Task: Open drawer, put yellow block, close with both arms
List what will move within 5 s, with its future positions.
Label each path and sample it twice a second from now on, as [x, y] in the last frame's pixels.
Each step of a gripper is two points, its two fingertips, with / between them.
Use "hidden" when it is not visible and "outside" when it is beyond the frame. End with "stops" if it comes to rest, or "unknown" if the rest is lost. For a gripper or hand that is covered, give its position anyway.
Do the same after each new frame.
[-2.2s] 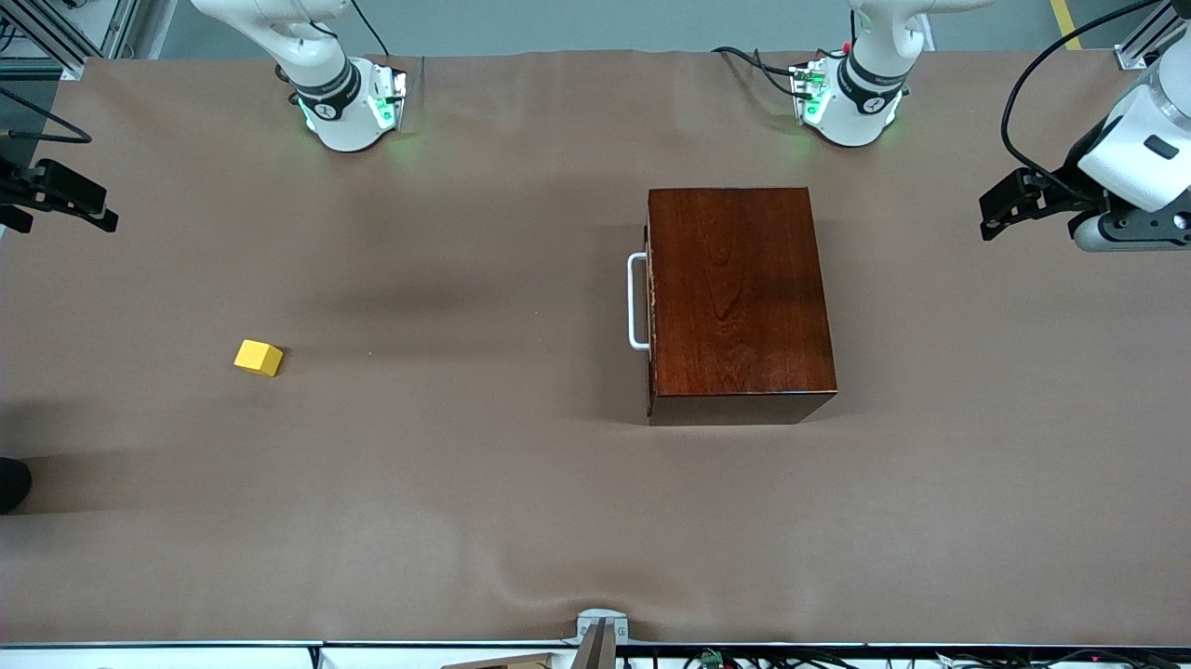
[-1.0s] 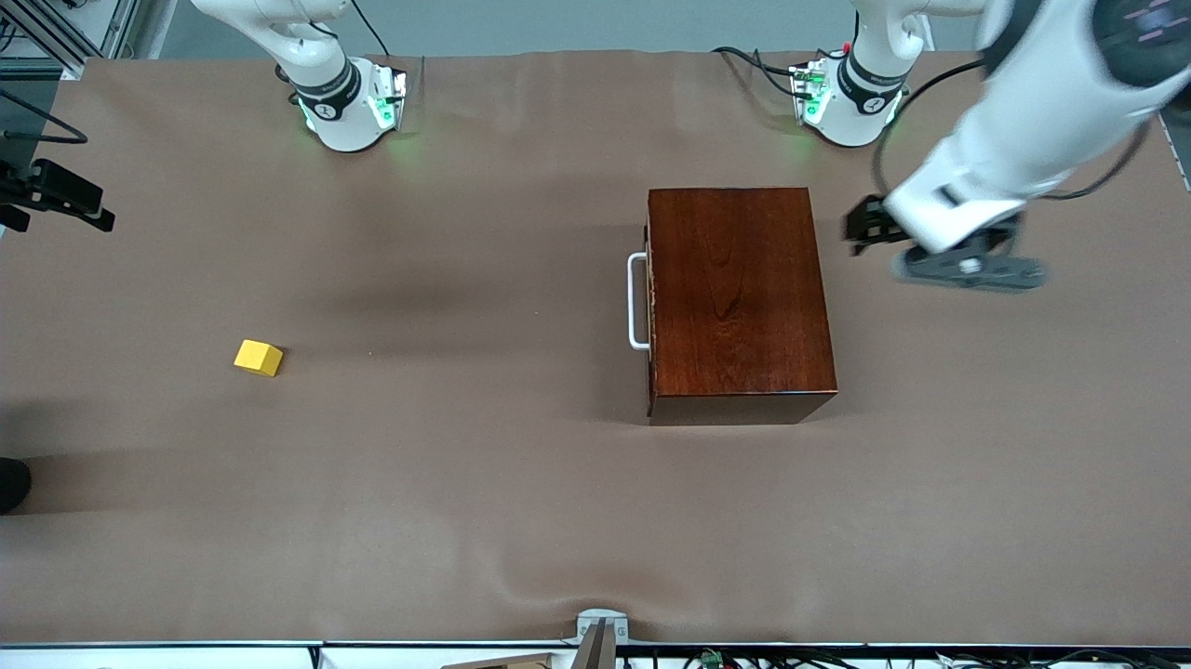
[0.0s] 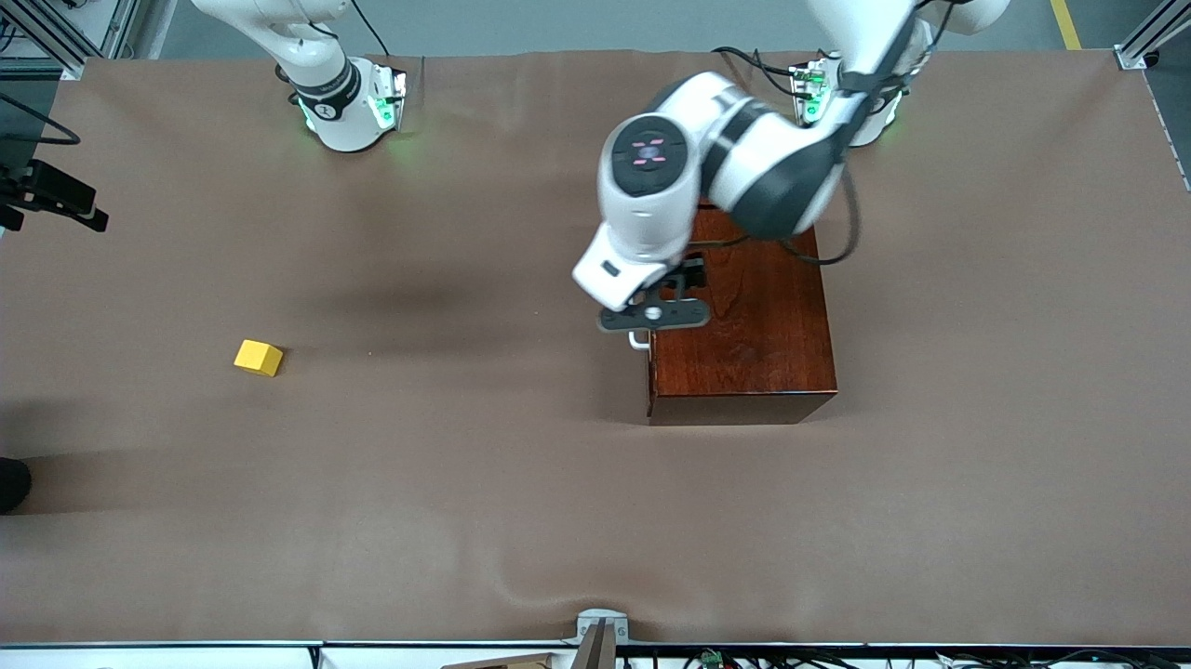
wooden drawer with white handle: [722, 303] [722, 303] [722, 303] [721, 303] [714, 303] [693, 303] [680, 303] [667, 303] [657, 303] [648, 303] [637, 303]
robot's left gripper: [615, 296]/[677, 291] [576, 305]/[631, 296] [582, 311]/[634, 304] [582, 309]/[632, 304] [573, 313]/[624, 308] [552, 314]/[603, 308] [539, 318]/[590, 309] [527, 320]/[578, 310] [516, 319]/[568, 310] [503, 318]/[555, 309] [494, 317]/[546, 308]
robot's right gripper: [24, 223]/[103, 224] [20, 222]/[99, 224] [17, 227]/[94, 230] [28, 258]/[103, 262] [34, 275]/[108, 278] [59, 290]/[129, 293] [94, 311]/[160, 313] [119, 330]/[181, 332] [161, 357]/[217, 360] [188, 358]/[239, 362] [207, 362]/[255, 368]

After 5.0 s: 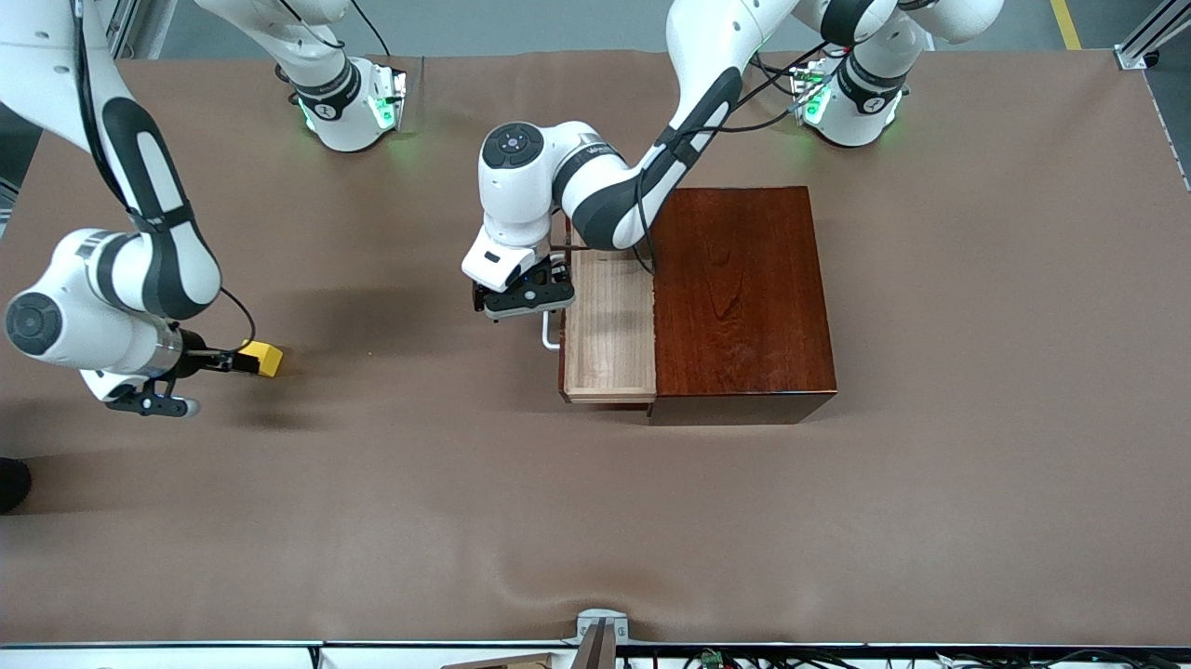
yellow block: [259, 359] [259, 359] [259, 359] [265, 352] [253, 355] [225, 344] [200, 330] [235, 316] [305, 305] [374, 297] [442, 289]
robot's left gripper: [495, 317]/[547, 309] [498, 306]/[553, 295] [616, 298]/[679, 272] [818, 310]/[894, 289] [942, 294]/[1025, 283] [1003, 269]/[1087, 258] [1020, 239]/[1103, 230] [1009, 238]/[1092, 229] [1001, 229]/[1082, 222] [992, 223]/[1071, 219] [995, 224]/[1074, 218]
robot's right gripper: [205, 362]/[253, 367] [222, 358]/[267, 367] [237, 350]/[268, 359] [247, 342]/[273, 349] [235, 348]/[262, 355] [197, 336]/[227, 343] [175, 321]/[205, 328] [205, 308]/[236, 318] [284, 289]/[315, 306] [371, 281]/[399, 303] [434, 271]/[458, 297]

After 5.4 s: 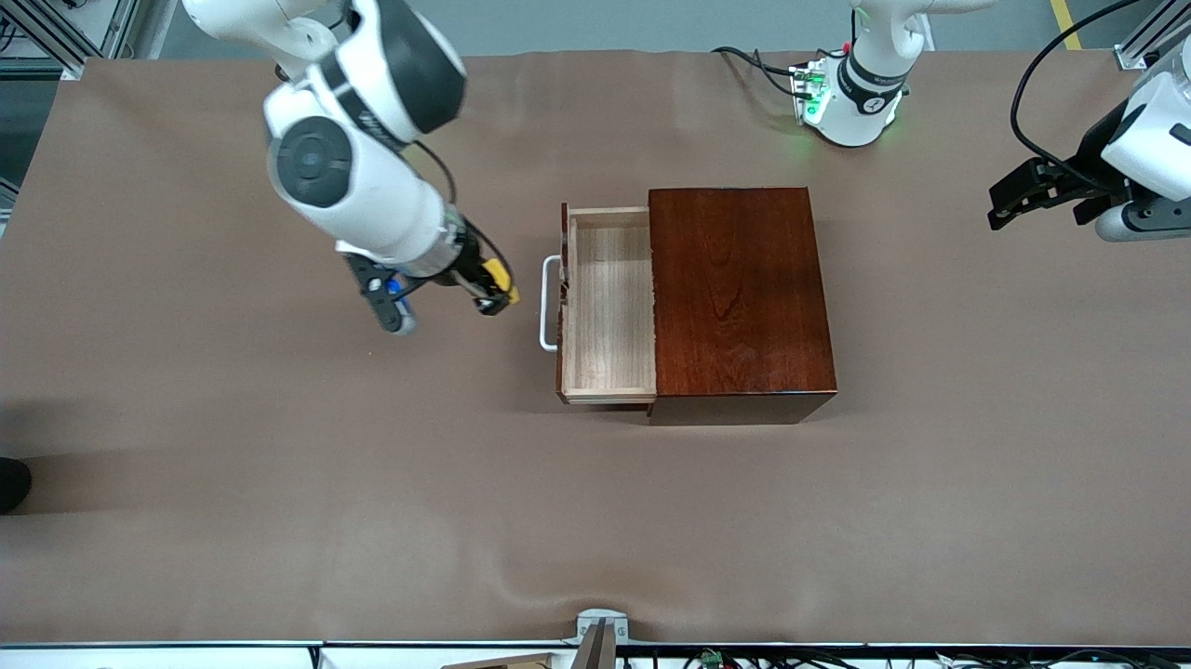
yellow block: [495, 282] [534, 284] [574, 285] [607, 286] stops
robot's left gripper: [995, 223]/[1074, 218] [995, 223]/[1074, 217] [996, 223]/[1075, 217] [997, 223]/[1076, 217] [997, 223]/[1076, 217] [994, 223]/[1073, 217] [969, 218]/[1048, 217] [860, 212]/[937, 209] [704, 227]/[771, 212] [580, 254]/[635, 226] [503, 295]/[544, 260]
robot's right gripper: [487, 270]/[506, 299] [556, 275]/[568, 305] [596, 268]/[604, 299] [611, 269]/[618, 299] [611, 270]/[619, 300] [607, 262]/[618, 308] [591, 264]/[606, 315] [552, 284]/[572, 337] [473, 288]/[507, 339] [386, 291]/[431, 339] [291, 303]/[342, 346]

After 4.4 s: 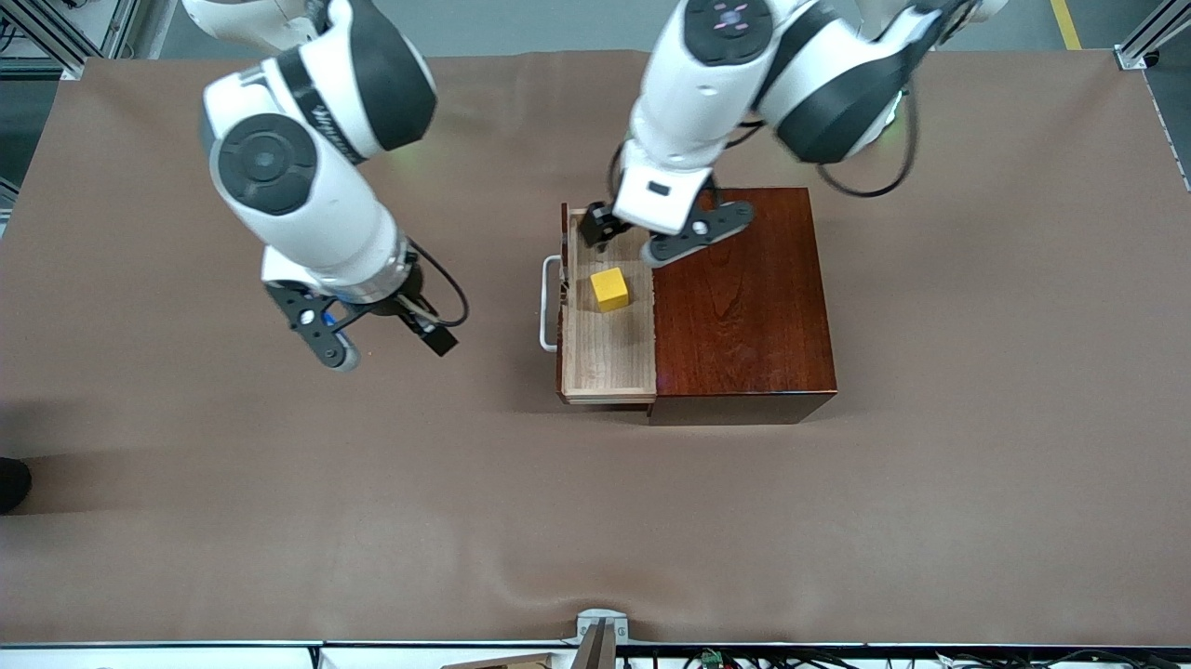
yellow block: [608, 288] [608, 288] [608, 288] [610, 288] [617, 288] [625, 288] [637, 288] [644, 288] hidden hidden hidden
wooden drawer with white handle: [635, 303] [635, 303] [635, 303] [636, 303] [643, 303] [651, 303] [664, 303] [682, 303] [702, 303] [716, 303] [721, 303]
robot's left gripper: [602, 246]/[660, 221] [513, 289]/[556, 254] [484, 315]/[516, 279] [494, 326]/[522, 291] [509, 328]/[535, 290] [526, 329]/[550, 289] [538, 331]/[561, 290] [559, 331]/[579, 287] [584, 334]/[602, 288] [599, 337]/[615, 290] [609, 341]/[623, 293]
robot's right gripper: [404, 292]/[445, 341] [312, 302]/[363, 346] [228, 307]/[285, 343] [143, 307]/[207, 330] [57, 287]/[129, 297] [40, 258]/[119, 261] [58, 228]/[136, 226] [56, 231]/[140, 226] stops

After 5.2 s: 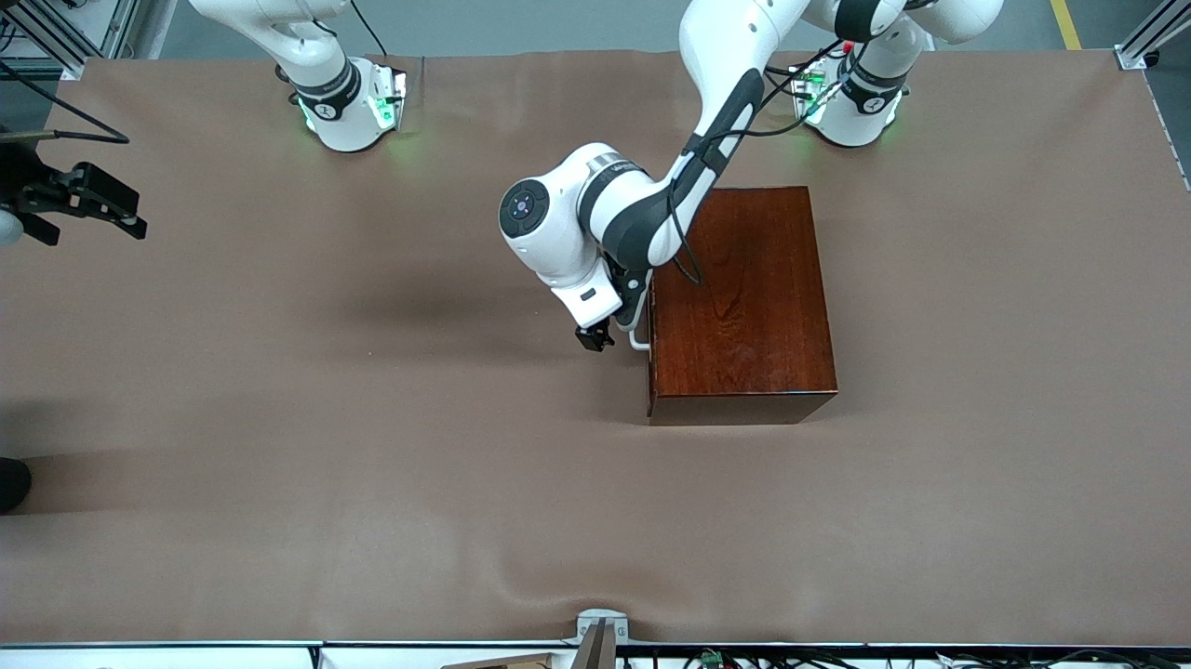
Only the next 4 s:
robot's left gripper: [609, 341]/[623, 293] [594, 331]/[612, 281] [684, 319]/[721, 265] [824, 295]/[885, 255] [959, 262]/[1033, 243] [1003, 247]/[1080, 235] [1012, 237]/[1091, 233] [999, 221]/[1077, 218] [1013, 222]/[1093, 217]

